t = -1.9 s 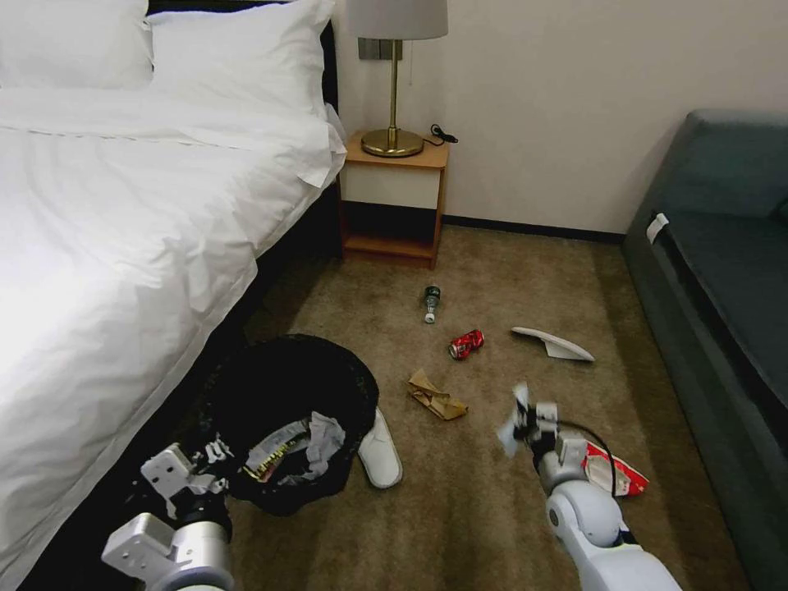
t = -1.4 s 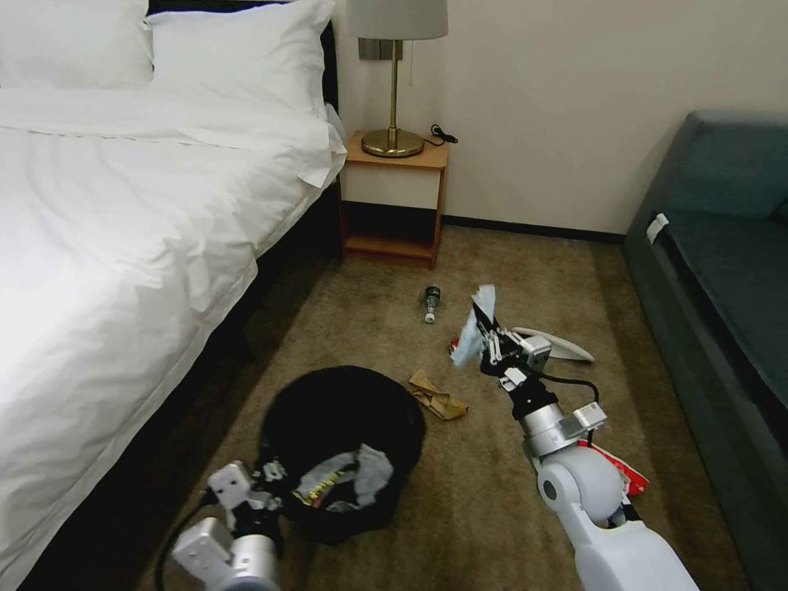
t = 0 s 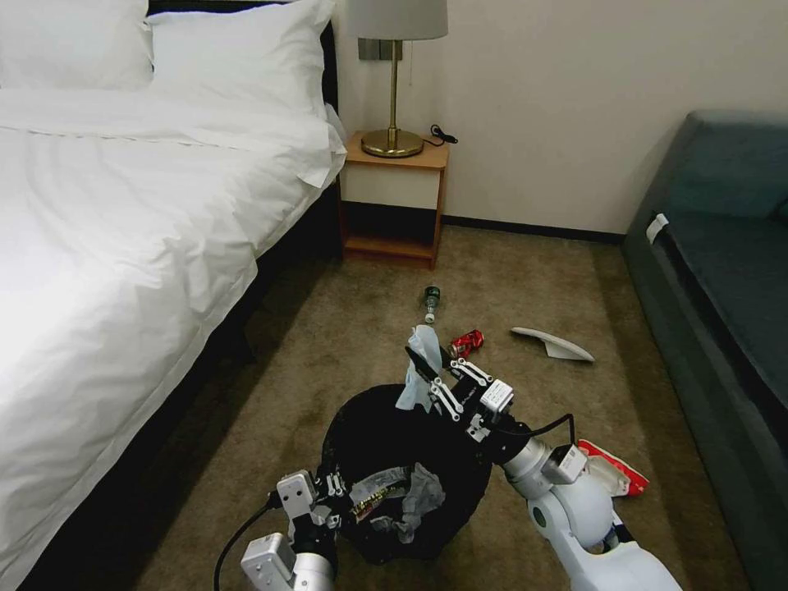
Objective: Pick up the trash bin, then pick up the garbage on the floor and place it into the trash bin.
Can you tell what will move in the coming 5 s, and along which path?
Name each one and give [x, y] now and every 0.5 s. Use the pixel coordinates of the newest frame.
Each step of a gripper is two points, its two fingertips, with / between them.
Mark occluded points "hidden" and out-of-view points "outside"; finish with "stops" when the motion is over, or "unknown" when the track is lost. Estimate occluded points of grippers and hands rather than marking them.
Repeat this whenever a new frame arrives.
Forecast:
black trash bin: [406, 473] [409, 467] [411, 458] [388, 440] [332, 414] [303, 404] stops
light blue cloth: [420, 369] [424, 436] [430, 480] [411, 458] [362, 428] [335, 418] [337, 415] stops
robot's left gripper: [335, 459]/[337, 458] [339, 452]/[342, 451] [341, 447]/[343, 446] [301, 430]/[303, 429] [252, 414]/[254, 412] [220, 408]/[223, 407] [221, 405]/[224, 403] stops
robot's right gripper: [421, 343]/[413, 350] [428, 344]/[396, 378] [431, 350]/[389, 399] [557, 296]/[497, 312] [624, 326]/[564, 342] [615, 368]/[568, 384] [603, 411]/[562, 428] [613, 435]/[572, 449] [618, 447]/[578, 460] [615, 466]/[577, 478] [602, 470]/[586, 475]

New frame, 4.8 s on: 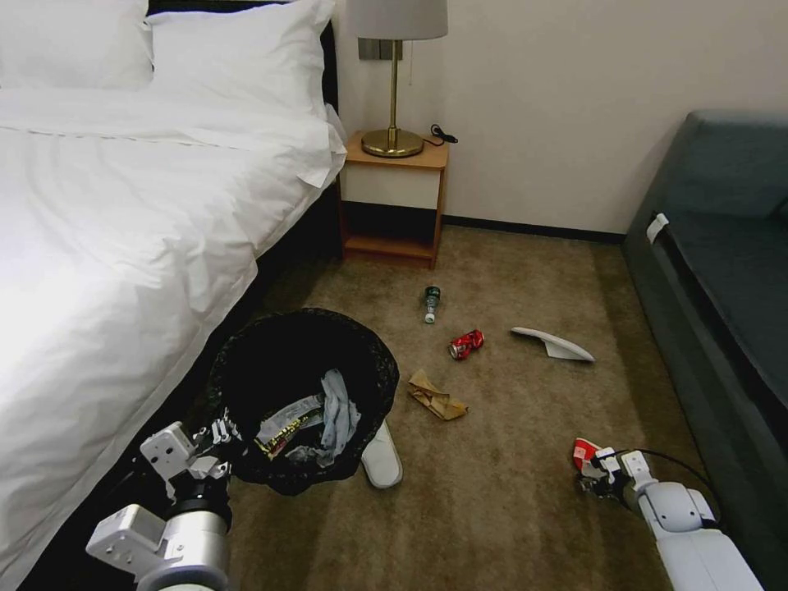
black trash bin: [304, 400] [305, 402] [306, 403] [319, 425] [381, 451] [421, 467] [423, 463] [416, 456] [413, 451] [412, 448] [374, 433]
light blue cloth: [340, 412] [340, 415] [341, 417] [348, 440] [406, 469] [441, 488] [443, 483] [438, 477] [436, 475] [432, 473] [395, 455]
crushed red paper bowl: [606, 469] [608, 448] [610, 427] [563, 348] [470, 327] [409, 333] [410, 357] [413, 366] [401, 423] [393, 463] [359, 454]
robot's left gripper: [222, 403]/[224, 402] [224, 402]/[227, 400] [226, 402]/[229, 400] [242, 422]/[244, 421] [293, 441]/[295, 440] [349, 449]/[352, 448] [348, 441]/[350, 441] [340, 436]/[343, 435] [338, 434]/[340, 433] [338, 434]/[340, 433] [304, 426]/[306, 425]
robot's right gripper: [605, 470]/[579, 477] [599, 472]/[596, 473] [606, 456]/[606, 456] [557, 359]/[557, 359] [476, 313]/[475, 313] [406, 345]/[406, 345] [401, 373]/[401, 373] [407, 384]/[407, 384] [407, 381]/[397, 400] [416, 374]/[389, 429] [450, 332]/[409, 383]

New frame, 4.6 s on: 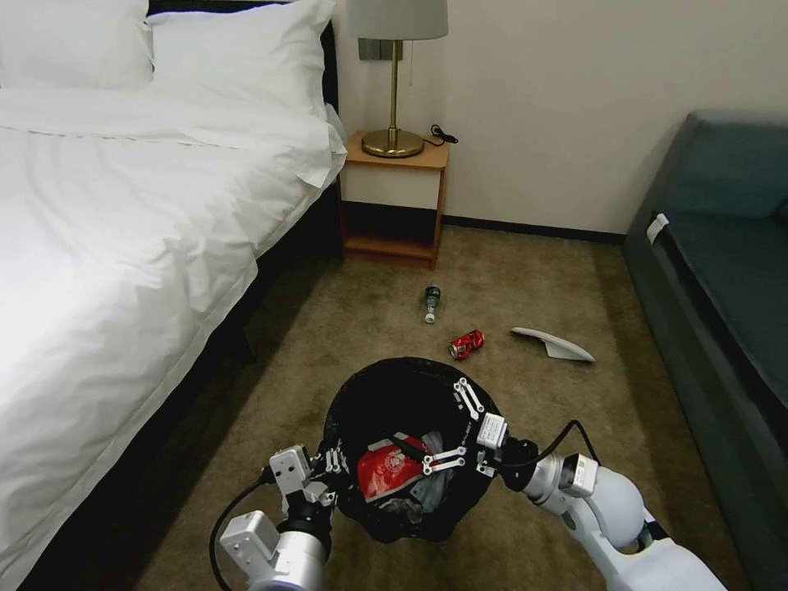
black trash bin: [411, 448] [364, 430] [308, 416] [280, 410] [271, 408] [271, 408] [269, 409] [269, 410] [267, 411] [263, 409] [258, 408]
light blue cloth: [431, 473] [387, 451] [335, 435] [310, 427] [303, 424] [303, 424] [303, 426] [302, 427] [301, 428] [296, 426] [292, 424]
crushed red paper bowl: [393, 467] [351, 451] [299, 441] [275, 435] [267, 432] [268, 433] [267, 434] [265, 436] [264, 436] [259, 434] [255, 433]
white slipper: hidden hidden [373, 442] [373, 442] [375, 442] [396, 441] [411, 441] [415, 442] stops
crumpled brown paper: hidden [436, 396] [436, 396] [436, 396] [439, 396] [463, 402] hidden hidden hidden [489, 408] [489, 408]
robot's left gripper: [337, 434]/[339, 433] [290, 425]/[292, 423] [230, 420]/[232, 418] [191, 417]/[193, 415] [194, 415]/[196, 413] [195, 416]/[198, 414] [193, 417]/[196, 416] [190, 418]/[192, 417] [191, 421]/[193, 419] [189, 419]/[191, 417] [183, 417]/[185, 416]
robot's right gripper: [419, 375]/[390, 435] [478, 308]/[429, 347] [573, 301]/[511, 309] [572, 310]/[510, 316] [568, 311]/[507, 318] [565, 313]/[504, 320] [563, 313]/[502, 321] [531, 336]/[479, 342] [446, 379]/[402, 387] [401, 401]/[361, 411] [407, 412]/[369, 421]

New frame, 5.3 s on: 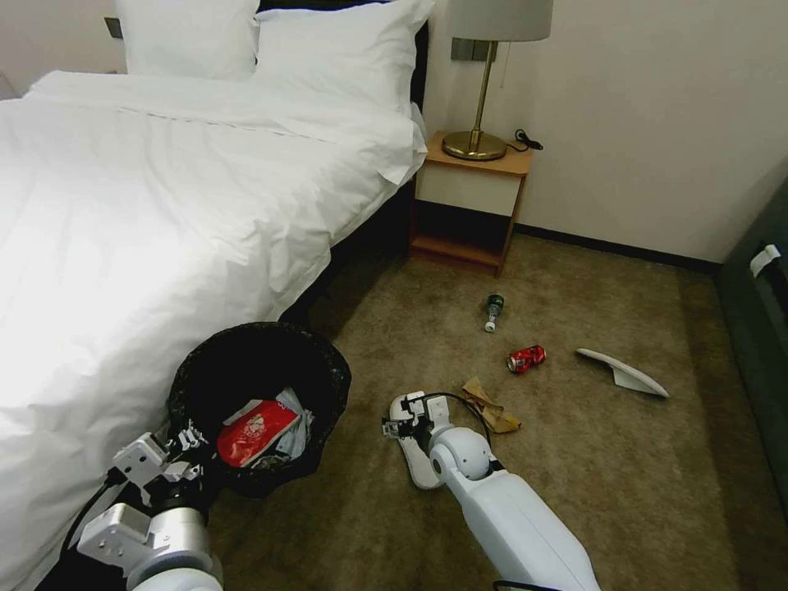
black trash bin: [259, 408] [260, 409] [259, 409] [257, 410] [259, 410] [263, 412] [279, 421] [312, 447] [342, 461] [369, 458] [364, 450]
light blue cloth: [293, 424] [294, 425] [293, 425] [292, 425] [293, 425] [297, 427] [310, 437] [335, 464] [361, 479] [388, 477] [387, 470]
crushed red paper bowl: [256, 433] [257, 434] [256, 435] [255, 435] [256, 435] [260, 437] [273, 446] [299, 469] [326, 482] [354, 478] [352, 471]
white slipper: [417, 442] [417, 442] [417, 442] [417, 442] [417, 451] [420, 444] [427, 401] [416, 321] [388, 288] [349, 314] [338, 343]
robot's left gripper: [184, 417]/[187, 415] [185, 418]/[187, 416] [183, 420]/[186, 418] [182, 419]/[184, 417] [183, 418]/[186, 416] [188, 420]/[191, 418] [200, 426]/[203, 424] [238, 446]/[240, 445] [273, 457]/[275, 456] [304, 448]/[306, 447] [294, 441]/[296, 440]
robot's right gripper: [420, 410]/[382, 420] [432, 411]/[395, 421] [438, 409]/[403, 419] [425, 402]/[400, 410] [425, 425]/[420, 427] [435, 436]/[434, 436] [435, 387]/[435, 387] [433, 310]/[433, 310] [411, 275]/[411, 275] [369, 306]/[368, 306] [359, 336]/[359, 336]

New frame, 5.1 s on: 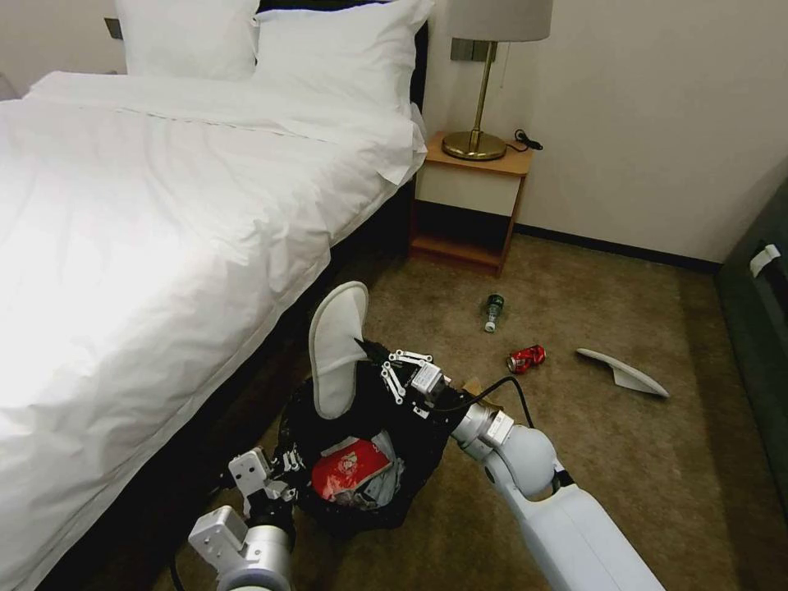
black trash bin: [362, 448] [362, 444] [361, 439] [348, 434] [321, 427] [309, 422] [305, 422] [297, 419] [288, 414] [279, 410] [273, 408]
light blue cloth: [385, 468] hidden [387, 458] [373, 451] [347, 443] [335, 436] [331, 435] [324, 431] [316, 427] [308, 423] [304, 420]
crushed red paper bowl: [350, 469] [351, 465] [350, 463] [336, 459] [310, 452] [299, 447] [295, 446] [288, 443] [279, 440] [271, 437] [267, 434]
white slipper: [337, 348] [348, 416] [346, 439] [331, 438] [305, 431] [295, 426] [290, 426] [283, 423] [275, 419] [266, 416] [262, 413]
crumpled brown paper: [489, 408] [489, 408] [489, 408] hidden [489, 408] [489, 408] [479, 406] [462, 405] [445, 404] [427, 404] [427, 434]
robot's left gripper: [293, 441]/[295, 439] [292, 436]/[294, 434] [289, 432]/[291, 431] [270, 429]/[272, 428] [241, 426]/[244, 425] [235, 422]/[238, 421] [230, 423]/[233, 421] [228, 423]/[231, 421] [221, 421]/[223, 419] [204, 415]/[206, 414] [197, 414]/[199, 413]
robot's right gripper: [359, 338]/[359, 338] [361, 350]/[350, 364] [374, 343]/[343, 384] [433, 298]/[384, 332] [587, 280]/[523, 284] [635, 299]/[566, 298] [632, 301]/[563, 301] [628, 303]/[560, 303] [625, 304]/[558, 304] [621, 303]/[554, 303] [618, 304]/[552, 304]

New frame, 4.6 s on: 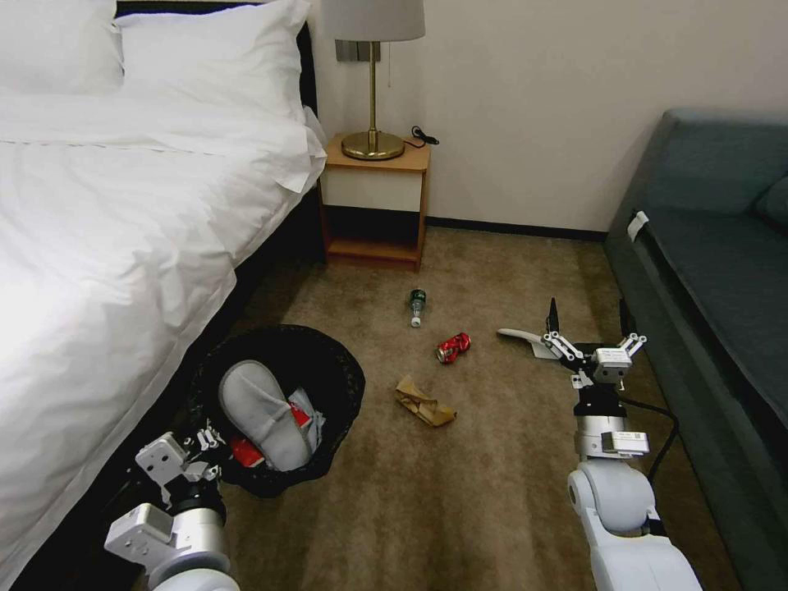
black trash bin: [277, 409] [272, 408] [271, 410] [270, 411] [270, 410] [270, 411] [271, 412] [272, 409] [277, 411] [314, 427] [351, 444]
light blue cloth: [307, 422] [303, 420] [302, 422] [300, 423] [298, 423] [299, 423] [299, 424] [302, 421] [308, 424] [343, 442] [378, 460]
crushed red paper bowl: [270, 436] [266, 433] [265, 435] [263, 438] [262, 437] [262, 438] [262, 438] [265, 436] [270, 438] [306, 452] [342, 466]
white slipper: [265, 415] [261, 412] [259, 415] [257, 417] [256, 416] [257, 417] [257, 417] [260, 415] [265, 417] [301, 431] [338, 446]
crumpled brown paper: [424, 404] [428, 442] [428, 442] [428, 442] [428, 442] [428, 442] [428, 442] [430, 442] [435, 415] [404, 389] [374, 363]
robot's left gripper: [201, 415]/[204, 414] [197, 414]/[199, 413] [194, 416]/[197, 414] [193, 419]/[196, 417] [191, 418]/[194, 416] [195, 418]/[197, 416] [193, 419]/[195, 417] [194, 417]/[197, 415] [201, 419]/[204, 417] [252, 442]/[255, 440] [307, 447]/[309, 445]
robot's right gripper: [620, 303]/[554, 303] [617, 304]/[551, 304] [575, 317]/[515, 322] [465, 375]/[423, 386] [427, 415]/[393, 438] [446, 425]/[415, 451] [446, 432]/[418, 456] [442, 448]/[427, 461] [439, 431]/[438, 431] [428, 343]/[427, 343] [375, 327]/[375, 327]

